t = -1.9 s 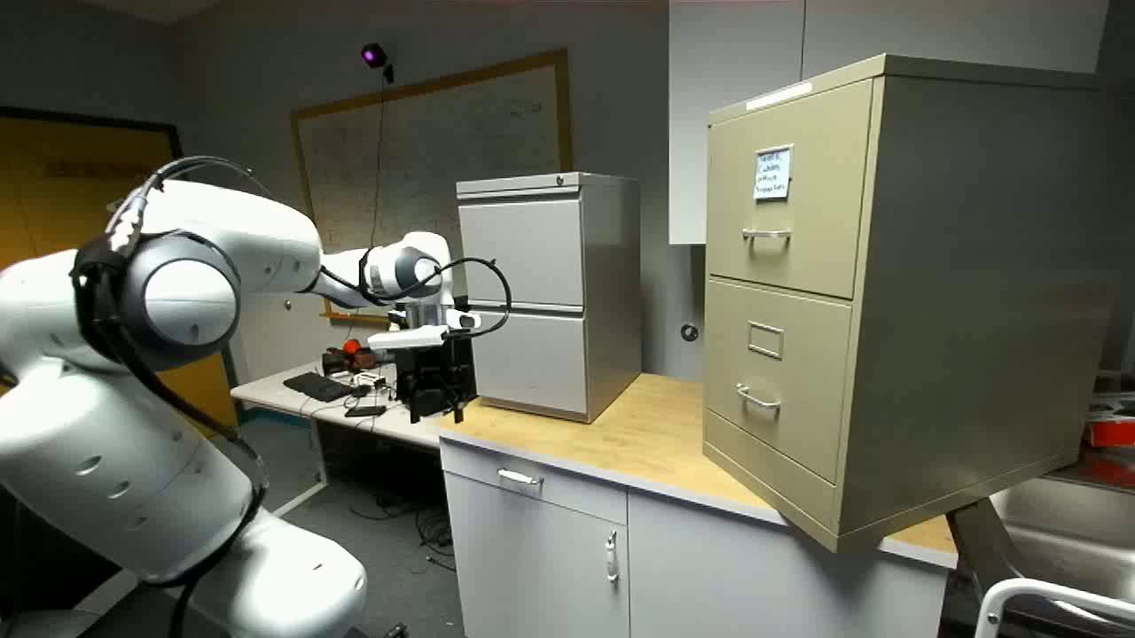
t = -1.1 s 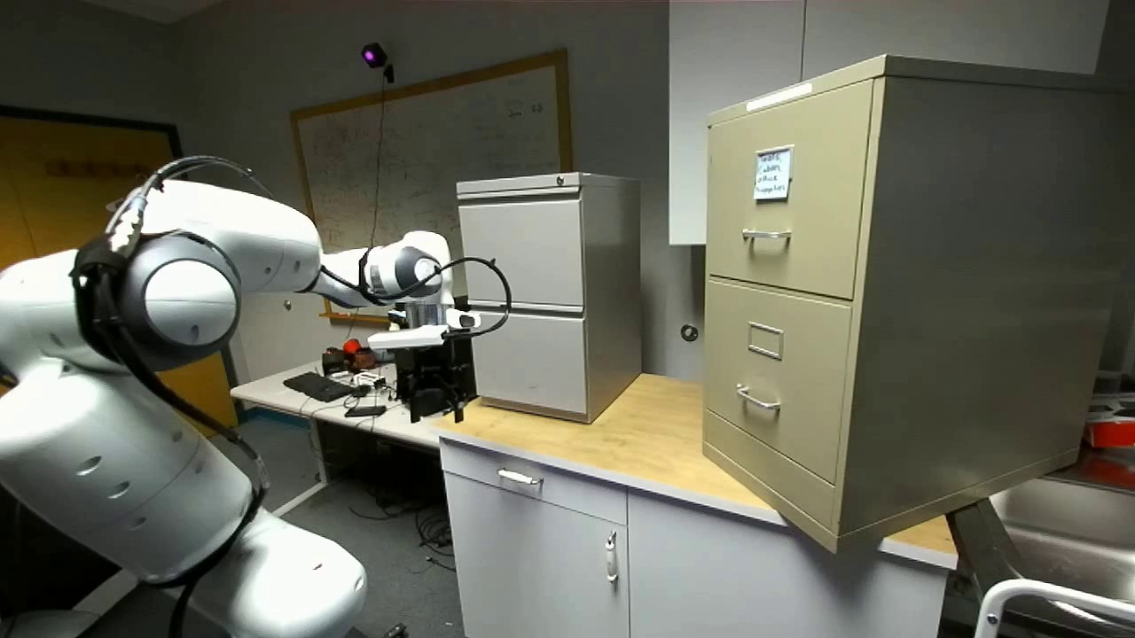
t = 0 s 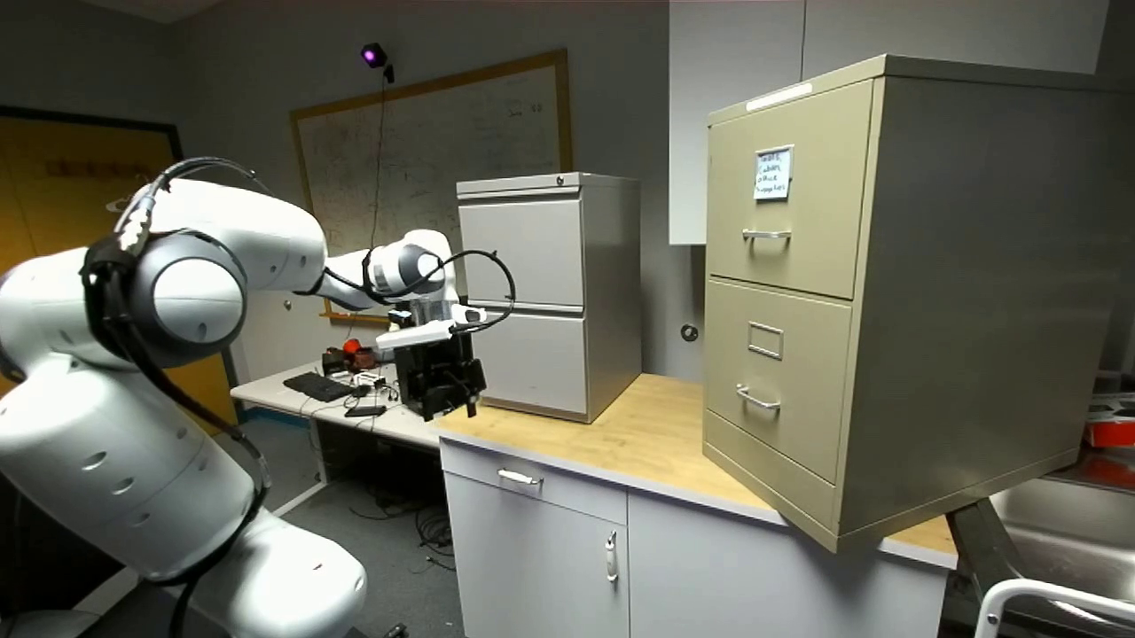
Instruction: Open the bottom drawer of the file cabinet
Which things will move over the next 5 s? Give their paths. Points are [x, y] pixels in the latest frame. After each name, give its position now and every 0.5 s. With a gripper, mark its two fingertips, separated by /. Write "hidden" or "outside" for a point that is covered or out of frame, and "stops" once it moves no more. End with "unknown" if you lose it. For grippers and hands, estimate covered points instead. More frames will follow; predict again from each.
gripper: [472, 416]/[432, 420] [506, 378]/[467, 393] [551, 348]/[514, 368] [612, 343]/[576, 362] [669, 339]/[631, 359] [715, 360]/[674, 379] [731, 366]/[689, 382] [737, 385]/[695, 396] [750, 393]/[708, 404] stops

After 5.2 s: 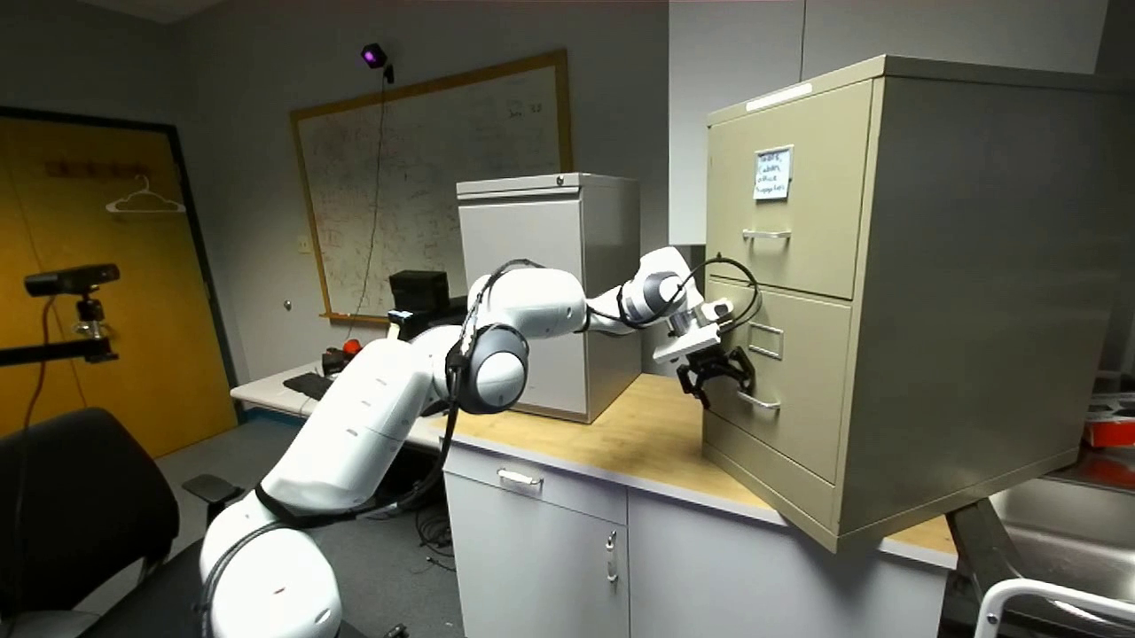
beige file cabinet drawer: [773, 376] [773, 376] [773, 376] [773, 376] [773, 376] [773, 376] [773, 376] [767, 380] [754, 387] [737, 395] [716, 405]
gripper: [751, 397]/[712, 408] [751, 398]/[726, 405] [748, 397]/[737, 401] [746, 396]/[738, 399] [746, 396]/[739, 399] [747, 396]/[739, 399] [746, 396]/[739, 400] [739, 398]/[731, 402] [714, 404]/[707, 409] [677, 412]/[669, 417] [635, 419]/[628, 425]

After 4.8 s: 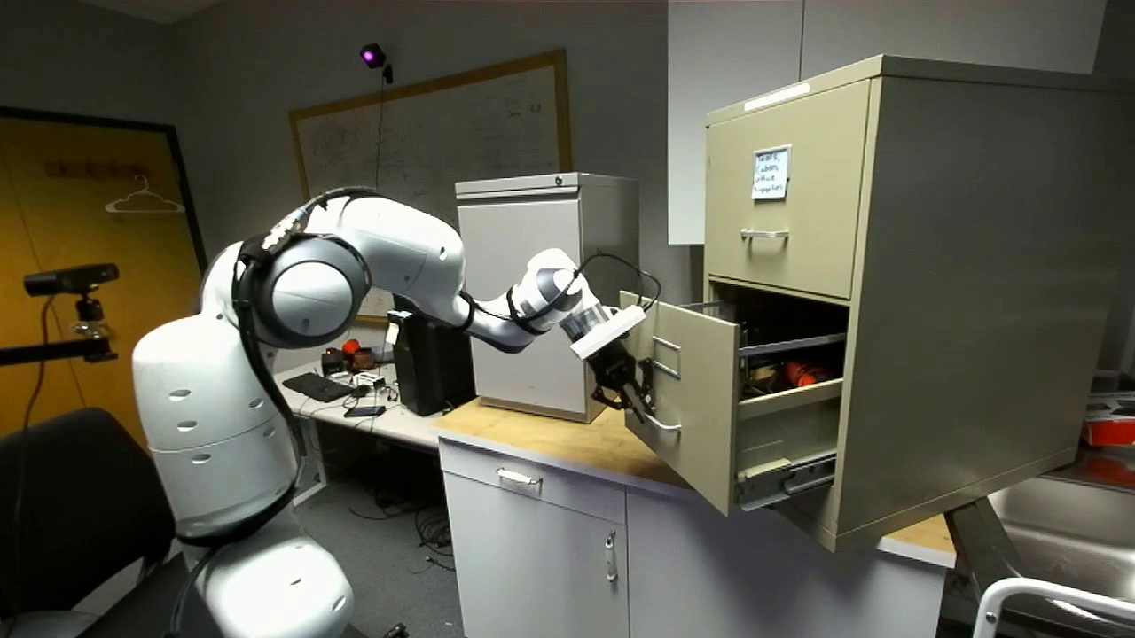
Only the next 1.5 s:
beige file cabinet drawer: [725, 401] [702, 411] [673, 422] [664, 426]
gripper: [653, 417]/[646, 422] [606, 423]/[599, 429] [540, 432]/[508, 448] [440, 464]/[389, 471]

